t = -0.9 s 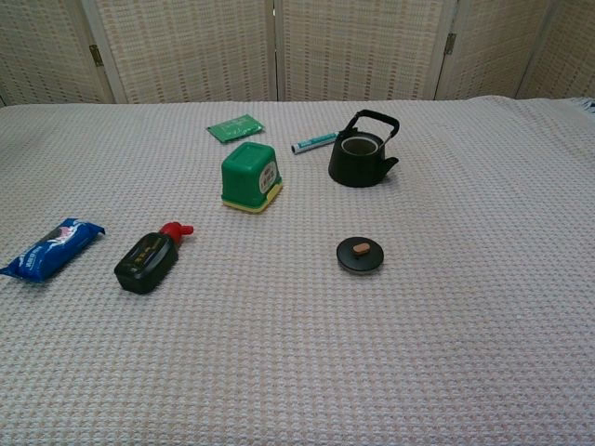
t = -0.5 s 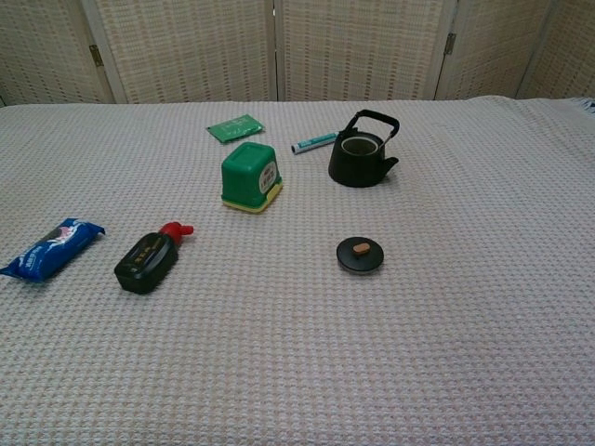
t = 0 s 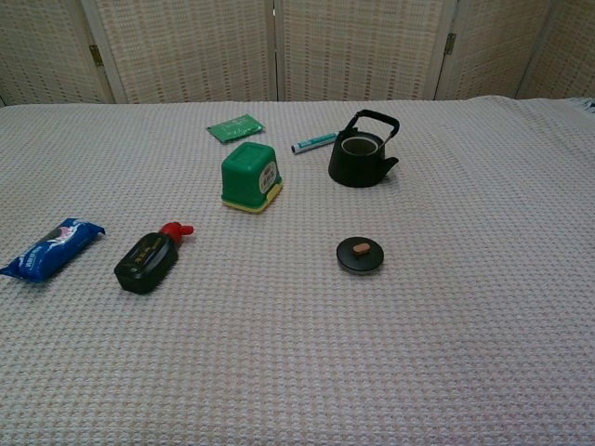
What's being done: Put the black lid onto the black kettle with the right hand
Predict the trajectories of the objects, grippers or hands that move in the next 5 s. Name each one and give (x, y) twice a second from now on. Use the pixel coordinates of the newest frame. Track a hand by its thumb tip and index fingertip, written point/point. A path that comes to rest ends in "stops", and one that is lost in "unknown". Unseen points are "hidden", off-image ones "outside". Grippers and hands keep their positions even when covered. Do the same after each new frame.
black kettle lid: (360, 256) (360, 256) (360, 256) (360, 256) (360, 256) (361, 255) (366, 253) (376, 169) (382, 136) (365, 132) (360, 134)
right robot hand: outside (518, 217)/(452, 141) (409, 249)/(346, 185) (376, 264)/(324, 213) (374, 274)/(329, 235) (375, 276)/(334, 244) (374, 273)/(341, 245) (379, 188)/(351, 158) (385, 152)/(362, 128) (370, 148)/(346, 126) (368, 150)/(345, 125)

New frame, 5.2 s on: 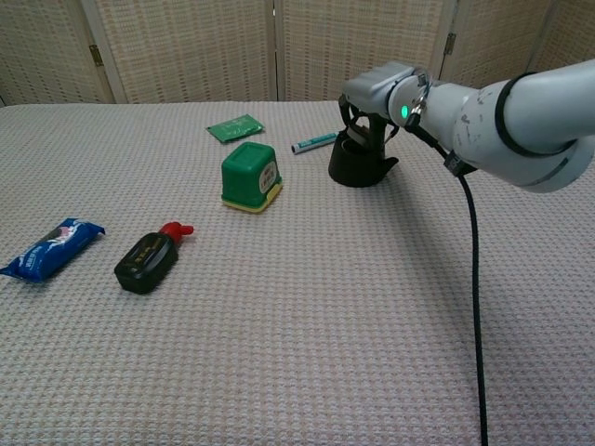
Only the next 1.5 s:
right robot hand: (371, 151)/(348, 125) (372, 151)/(341, 116) (378, 157)/(347, 126) (382, 165)/(351, 137)

